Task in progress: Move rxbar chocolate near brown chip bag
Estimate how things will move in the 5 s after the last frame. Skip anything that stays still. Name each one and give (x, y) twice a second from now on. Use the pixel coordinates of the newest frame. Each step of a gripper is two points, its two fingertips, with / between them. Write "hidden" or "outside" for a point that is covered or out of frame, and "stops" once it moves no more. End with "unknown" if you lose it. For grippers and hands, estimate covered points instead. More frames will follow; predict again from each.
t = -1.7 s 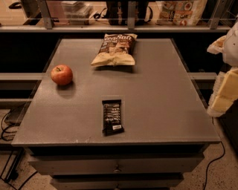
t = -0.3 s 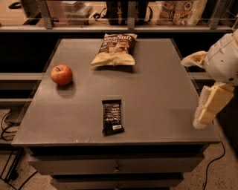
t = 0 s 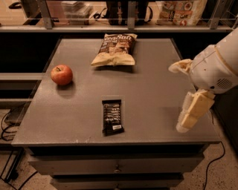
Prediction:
white gripper with yellow fingers: (181, 130)/(170, 69) (169, 133)/(162, 75) (161, 134)/(157, 78) (150, 134)/(147, 82) (139, 134)/(137, 84) (128, 134)/(127, 85) (119, 135)/(119, 86) (114, 136)/(114, 88) (109, 134)/(110, 95) (108, 126)/(109, 100) (109, 122)/(111, 104)

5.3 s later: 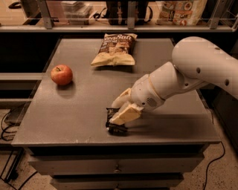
black rxbar chocolate bar: (116, 120) (134, 108) (151, 87) (162, 73) (164, 76) stops
white gripper with yellow fingers: (111, 121)/(113, 106) (128, 107)/(130, 94) (146, 85)/(148, 77) (158, 64)/(159, 61) (157, 53)/(157, 50) (156, 56)/(156, 53) (155, 58)/(155, 55) (151, 69)/(163, 53) (151, 76)/(173, 52) (151, 81)/(172, 58) (149, 86)/(171, 65)

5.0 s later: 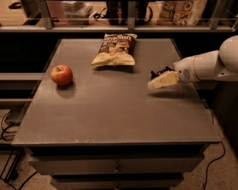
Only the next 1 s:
white gripper with yellow fingers: (149, 86)/(171, 65) (150, 86)/(166, 68) (150, 86)/(167, 68)

